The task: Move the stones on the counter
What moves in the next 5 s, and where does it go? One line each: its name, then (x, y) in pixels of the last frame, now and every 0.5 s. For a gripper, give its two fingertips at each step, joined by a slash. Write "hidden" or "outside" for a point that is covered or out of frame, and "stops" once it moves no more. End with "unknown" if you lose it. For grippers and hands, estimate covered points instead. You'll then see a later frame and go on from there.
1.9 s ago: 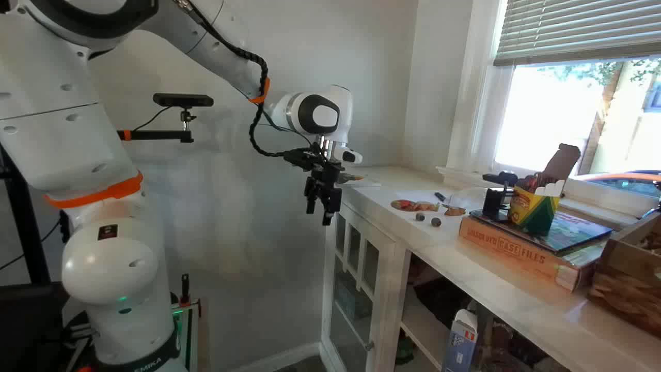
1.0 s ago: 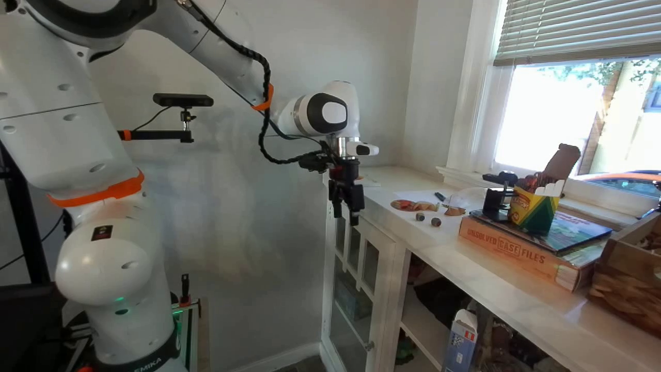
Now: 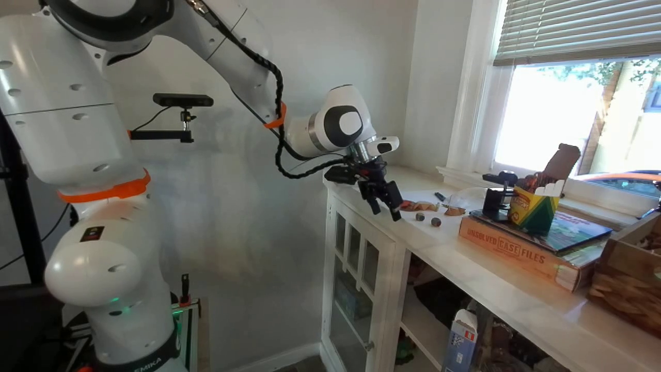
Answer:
small brown stone: (419, 217) (419, 217) (419, 217) (419, 217) (419, 217) (414, 215) (410, 212) (415, 205) (417, 204) (422, 200) (426, 194)
gripper: (398, 220)/(378, 214) (418, 213)/(399, 206) (422, 224)/(403, 213) (426, 220)/(406, 210) (426, 218)/(413, 212) (421, 216)/(416, 214) (413, 213)/(408, 210) (419, 206)/(414, 204) (421, 203)/(415, 202) (425, 199)/(419, 198) (430, 192)/(424, 191)

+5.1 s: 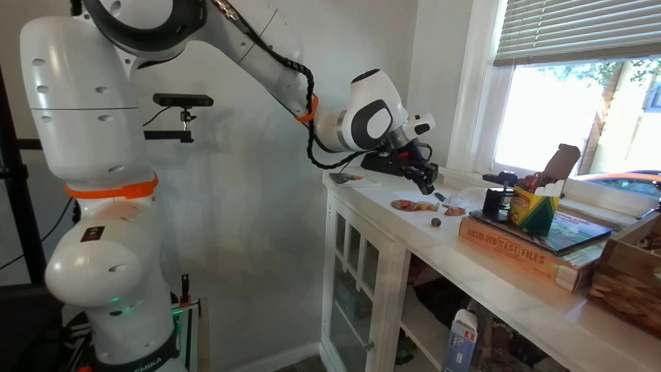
small brown stone: (428, 192) (429, 193) (429, 197) (424, 206) (418, 212) stops
gripper: (431, 191)/(425, 190) (434, 191)/(428, 190) (432, 197)/(426, 195) (427, 206)/(421, 204) (432, 210)/(415, 203) (437, 210)/(416, 200) (443, 216)/(422, 205) (440, 221)/(427, 216) (433, 225)/(433, 224) (439, 219)/(429, 215) (447, 217)/(424, 211)

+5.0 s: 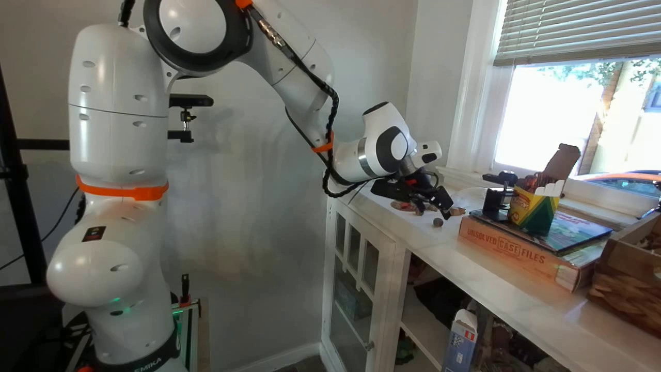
small dark grey stone: (438, 222) (438, 222) (438, 222) (440, 204) (445, 189) (440, 197) (435, 205) (431, 212) stops
gripper: (447, 217)/(424, 211) (447, 223)/(432, 219) (443, 223)/(437, 221) (444, 203)/(437, 202) (449, 188)/(443, 187) (450, 186)/(444, 185) (454, 186)/(439, 183) (457, 185)/(434, 181) (436, 192)/(416, 183) (409, 193)/(388, 184) (408, 188)/(385, 181)

